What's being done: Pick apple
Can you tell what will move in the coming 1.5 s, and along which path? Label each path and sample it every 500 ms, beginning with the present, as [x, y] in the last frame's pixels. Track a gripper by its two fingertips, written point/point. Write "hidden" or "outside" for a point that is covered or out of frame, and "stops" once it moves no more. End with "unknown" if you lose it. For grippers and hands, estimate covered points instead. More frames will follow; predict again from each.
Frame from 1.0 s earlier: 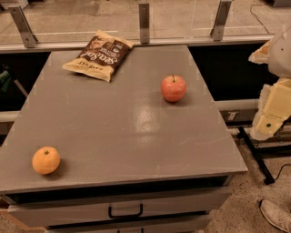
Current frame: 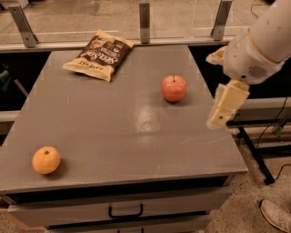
robot gripper: [213, 126]/[208, 60] [183, 115]/[184, 58] [169, 110]/[176, 60] [163, 105]/[167, 75]

